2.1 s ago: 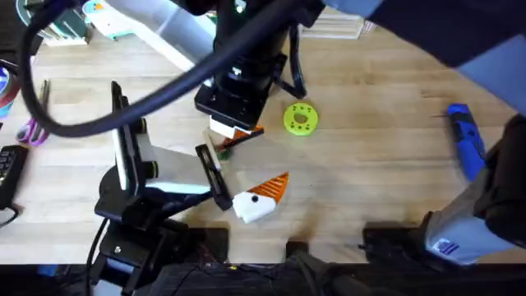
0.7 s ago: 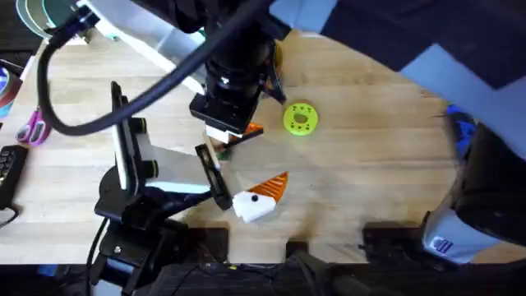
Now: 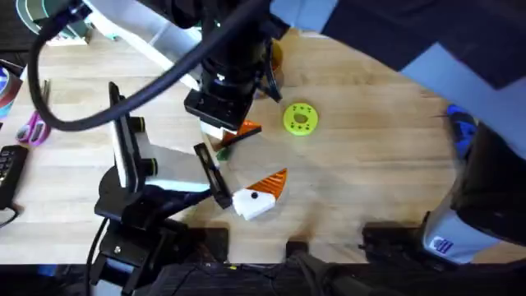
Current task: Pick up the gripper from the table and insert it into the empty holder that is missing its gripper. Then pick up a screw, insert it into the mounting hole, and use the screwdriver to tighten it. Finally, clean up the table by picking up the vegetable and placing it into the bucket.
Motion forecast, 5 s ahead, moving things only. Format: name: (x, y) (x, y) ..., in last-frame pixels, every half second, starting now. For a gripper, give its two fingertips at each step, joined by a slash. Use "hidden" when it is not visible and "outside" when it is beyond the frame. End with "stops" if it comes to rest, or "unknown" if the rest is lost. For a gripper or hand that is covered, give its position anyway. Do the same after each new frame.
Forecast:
left gripper: (261, 128)/(287, 168) (263, 130)/(288, 170) (264, 131)/(288, 171) (264, 131)/(288, 172) (264, 131)/(288, 172) (264, 131)/(288, 172) (264, 131)/(288, 172) (264, 131)/(288, 172) (264, 131)/(288, 172) (261, 127)/(287, 167) (262, 129)/(279, 154)
right gripper: (222, 132)/(224, 128) (222, 132)/(224, 128) (222, 133)/(224, 129) (223, 133)/(224, 129) (224, 133)/(225, 129) (223, 133)/(225, 129) (221, 139)/(227, 122) (237, 130)/(253, 93) (283, 85)/(309, 51) (311, 131)/(335, 91) (324, 151)/(345, 112)

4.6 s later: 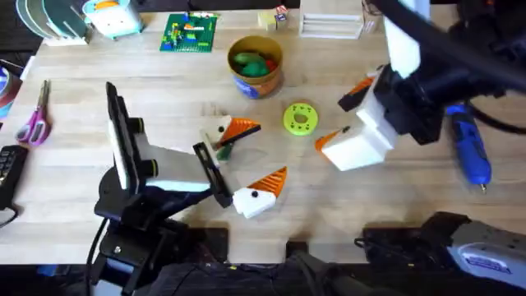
blue electric screwdriver: (469, 146) (469, 146) (469, 146) (469, 146) (469, 146) (469, 146) (469, 146) (469, 146) (468, 146) (465, 146) (484, 111)
small black screw: (221, 129) (224, 136) (226, 143) stops
left gripper: (261, 127)/(287, 166) (262, 129)/(277, 150) (264, 132)/(266, 135) stops
right gripper: (316, 145)/(339, 104) (326, 153)/(346, 115) (336, 160)/(353, 126) (384, 131)/(414, 111) (431, 102)/(476, 96) (455, 107)/(504, 108) (456, 124)/(502, 127) (446, 127)/(490, 130) (442, 127)/(480, 131) (444, 125)/(472, 129) (474, 81)/(497, 88)

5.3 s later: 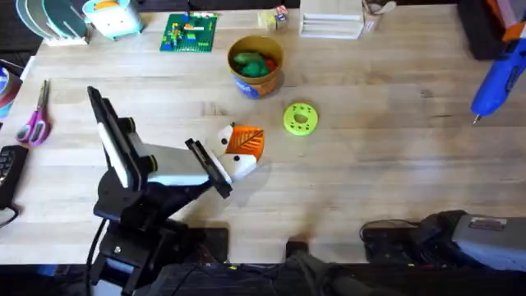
blue electric screwdriver: (505, 76) (524, 54) (398, 35) (275, 36) (243, 54) (224, 66) (215, 66) (210, 64) (205, 66) (205, 62) (204, 60)
right gripper: (504, 39)/(524, 47) outside (408, 2)/(403, 0) (270, 12)/(270, 0) (228, 51)/(228, 20) (208, 72)/(205, 44) (198, 72)/(194, 42) (191, 70)/(187, 41) (186, 74)/(182, 44) (185, 69)/(181, 40) (183, 66)/(179, 36)

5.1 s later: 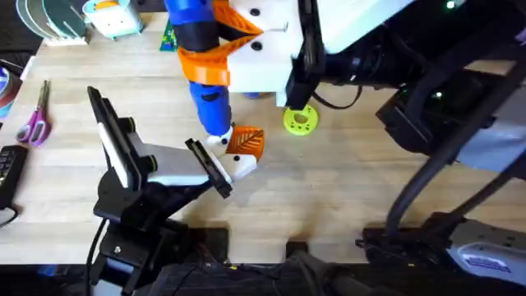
blue electric screwdriver: (204, 60) (209, 58) (207, 62) (206, 63) (220, 46) (253, 30) (345, 35) (378, 64) (368, 80) (368, 75) (368, 75)
small black screw: (224, 141) (224, 141) (224, 141) (224, 141) (224, 141) (224, 141) (224, 141) (224, 141) (222, 138) (213, 128) (205, 123)
left gripper: (262, 129)/(264, 132) (262, 129)/(264, 132) (262, 129)/(264, 132) (262, 129)/(264, 132) (262, 129)/(264, 132) (262, 129)/(264, 132) (262, 129)/(264, 132) (262, 129)/(264, 132) (260, 127)/(266, 134) (251, 119)/(273, 142) (235, 112)/(270, 138)
right gripper: (182, 66)/(178, 35) (188, 61)/(184, 31) (187, 66)/(182, 36) (186, 68)/(182, 39) (199, 35)/(198, 17) (234, 9)/(236, 0) (328, 28)/(335, 17) (360, 65)/(368, 52) (349, 87)/(357, 65) (338, 79)/(356, 44) (330, 50)/(351, 16)

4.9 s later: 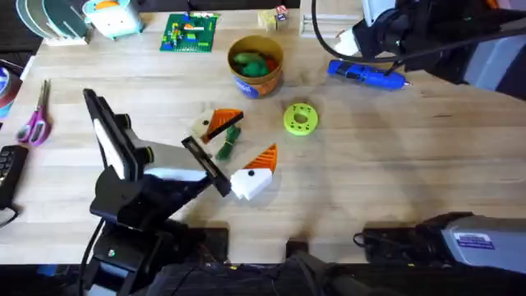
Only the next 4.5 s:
green toy vegetable: (228, 142) (228, 142) (228, 142) (228, 142) (228, 142) (226, 139) (226, 111) (234, 40) (247, 50) (247, 54)
left gripper: (242, 113)/(275, 143) (207, 106)/(249, 120) (197, 111)/(240, 118) (202, 124)/(243, 130) (212, 133)/(241, 138) (224, 135)/(233, 138) (224, 108)/(233, 111) (231, 37)/(240, 40) (240, 45)/(254, 48) (230, 45)/(266, 51)
right gripper: (330, 51)/(352, 16) (329, 48)/(348, 12) (323, 50)/(350, 11) (316, 56)/(355, 13) (311, 59)/(358, 15) stops

